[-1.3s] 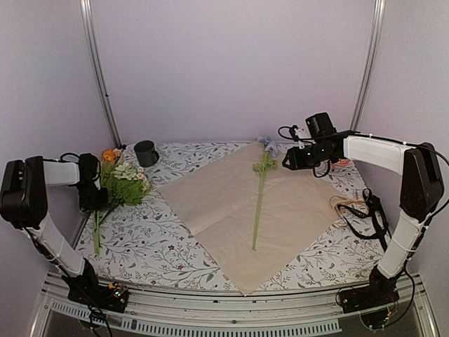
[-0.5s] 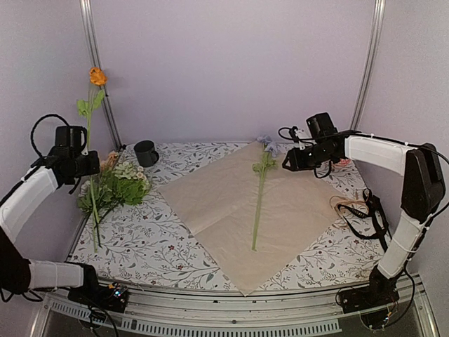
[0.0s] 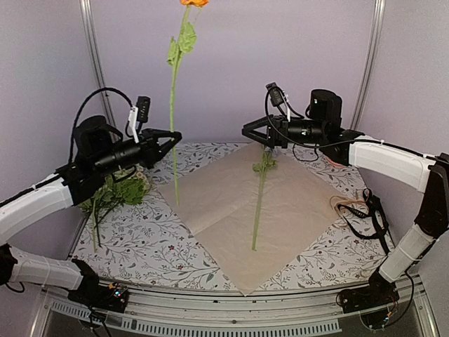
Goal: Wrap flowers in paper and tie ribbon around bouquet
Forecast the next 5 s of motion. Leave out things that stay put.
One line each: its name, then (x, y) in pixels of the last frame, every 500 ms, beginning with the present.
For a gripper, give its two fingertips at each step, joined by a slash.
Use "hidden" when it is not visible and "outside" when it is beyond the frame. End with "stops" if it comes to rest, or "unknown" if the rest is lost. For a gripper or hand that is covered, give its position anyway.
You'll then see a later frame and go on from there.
orange flower stem: (179, 70) (205, 97) (231, 125) (257, 152) (252, 162) (244, 168) stops
peach flower stem: (102, 187) (102, 187) (102, 187) (102, 187) (102, 187) (102, 187) (101, 186) (101, 121) (165, 70) (233, 71) (241, 89)
robot's left gripper: (180, 136)/(180, 136) (232, 158)/(232, 158) (233, 157)/(236, 160) (169, 146)/(193, 147) (89, 186)/(108, 177) (92, 211)/(99, 207) (94, 212)/(95, 212) (87, 168)/(88, 168) (145, 121)/(145, 121) (214, 149)/(214, 149) (203, 140)/(219, 150)
robot's right gripper: (244, 132)/(245, 129) (225, 124)/(222, 122) (229, 124)/(229, 124) (250, 165)/(250, 165) (255, 174)/(259, 176) (258, 162)/(264, 164) (259, 162)/(264, 165) (260, 156)/(265, 159) (231, 131)/(232, 130) (217, 117)/(213, 114) (221, 118)/(221, 118)

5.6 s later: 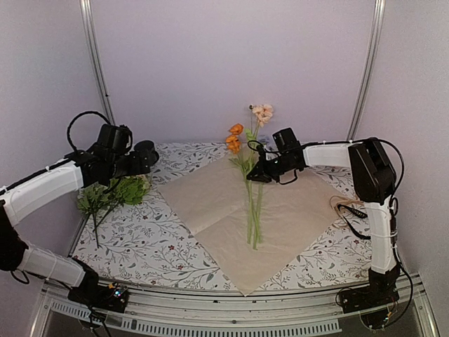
peach flower stem: (253, 158) (251, 166) (248, 172) stops
white and green flower bunch: (127, 187) (127, 187) (127, 187) (126, 188) (125, 189) (126, 112) (184, 105) (204, 108) (230, 136) (238, 166) (235, 169)
robot's left gripper: (121, 165)/(148, 161) (115, 170)/(141, 167) (106, 195)/(123, 195) (105, 211)/(121, 215) (116, 214)/(116, 214) (138, 146)/(139, 146) (204, 153)/(204, 153) (213, 149)/(213, 150) (147, 152)/(170, 150) (107, 189)/(131, 183) (80, 204)/(102, 194)
robot's right gripper: (248, 178)/(249, 178) (249, 179)/(257, 182) (254, 153)/(261, 155) (254, 159)/(261, 160) (254, 161)/(262, 162) (241, 149)/(248, 149) (199, 141)/(199, 137) (201, 136)/(201, 136) (237, 153)/(238, 153) (241, 181)/(243, 182) (243, 162)/(253, 164)

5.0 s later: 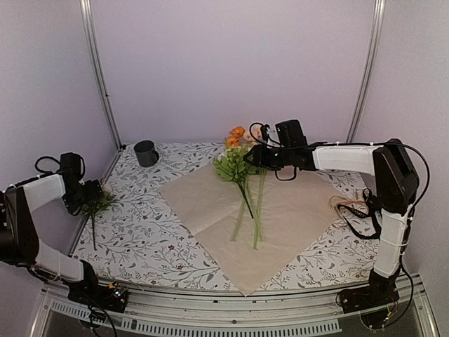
pale pink flower bunch: (94, 204) (94, 204) (91, 196) (104, 168) (174, 120) (202, 115) (226, 125) (266, 150) (269, 167) stops
robot's left gripper: (78, 205)/(100, 195) (80, 216)/(99, 206) (95, 215)/(95, 215) (91, 171)/(91, 171) (170, 139)/(170, 139) (209, 142)/(209, 142) (214, 146)/(221, 146) (204, 186)/(224, 188) (203, 204)/(221, 206) (203, 204)/(221, 207) (203, 196)/(219, 202)
robot's right gripper: (244, 159)/(253, 162) (248, 157)/(258, 159) (247, 157)/(258, 159) (247, 151)/(256, 151) (210, 160)/(212, 154) (207, 159)/(209, 157) (222, 163)/(222, 163) (272, 178)/(273, 178) (261, 196)/(269, 196) (253, 189)/(263, 191) (272, 178)/(283, 180)

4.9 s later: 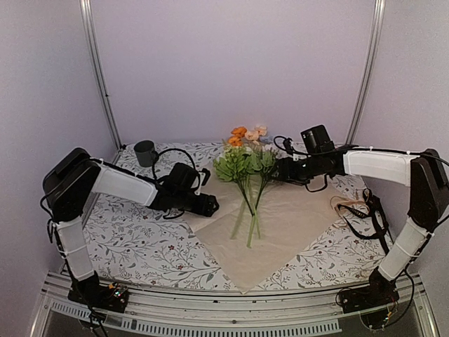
beige wrapping paper: (253, 211) (253, 211) (253, 211) (252, 211) (252, 211) (252, 211) (252, 206) (253, 201) stops
robot's left gripper: (201, 203)/(219, 207) (234, 234)/(235, 259) (244, 271)/(235, 298) (242, 273)/(237, 291) (241, 281)/(238, 290) (243, 286)/(242, 287) (249, 259)/(249, 259) (244, 216)/(244, 216) (246, 201)/(246, 201) (251, 198)/(251, 198) (248, 193)/(249, 198)
robot's right gripper: (268, 176)/(281, 179) (268, 211)/(279, 211) (263, 238)/(273, 237) (261, 239)/(271, 239) (259, 240)/(269, 239) (259, 240)/(268, 240) (260, 241)/(269, 241) (261, 226)/(267, 224) (262, 215)/(266, 215) (267, 215)/(271, 214) (264, 224)/(264, 224)

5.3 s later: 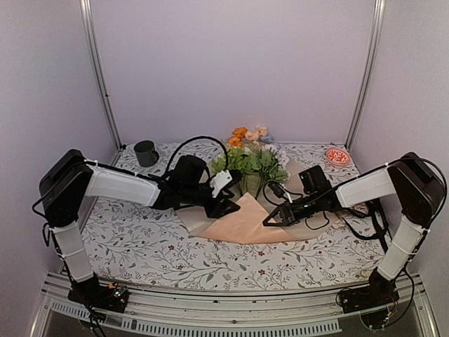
robot's left gripper: (233, 196)/(238, 208) (201, 219)/(210, 225) (196, 224)/(205, 231) (215, 219)/(222, 231) (209, 199)/(218, 213) (216, 226)/(221, 237) (220, 234)/(220, 234) (218, 237)/(218, 237) stops
robot's right gripper: (264, 224)/(264, 224) (266, 225)/(266, 225) (267, 227)/(268, 227) (266, 223)/(266, 224) (266, 224)/(267, 224) (266, 224)/(267, 224) (267, 225)/(267, 225) (274, 227)/(279, 229) (282, 239)/(282, 239) (288, 238)/(290, 239) (284, 206)/(288, 206)

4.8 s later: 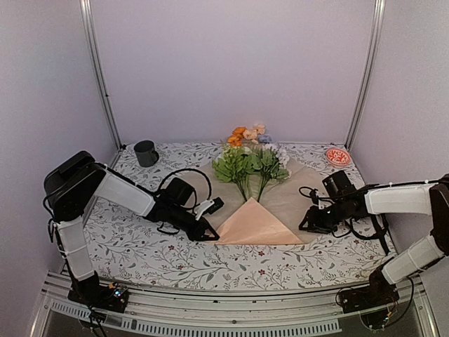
robot's left gripper: (217, 238)/(217, 238) (218, 238)/(218, 238) (219, 238)/(219, 238) (219, 237)/(219, 237) (219, 237)/(219, 237) (219, 237)/(219, 237) (219, 237)/(219, 237) (219, 237)/(219, 237) (207, 233)/(211, 236) (205, 213)/(210, 218) (248, 219)/(252, 223)
robot's right gripper: (299, 227)/(307, 229) (229, 226)/(229, 226) (229, 239)/(230, 239) (257, 246)/(257, 246) (278, 245)/(278, 245) (295, 244)/(296, 245) (298, 226)/(299, 226) (271, 243)/(272, 243) (273, 244)/(273, 244) (273, 244)/(274, 244) (276, 241)/(276, 241)

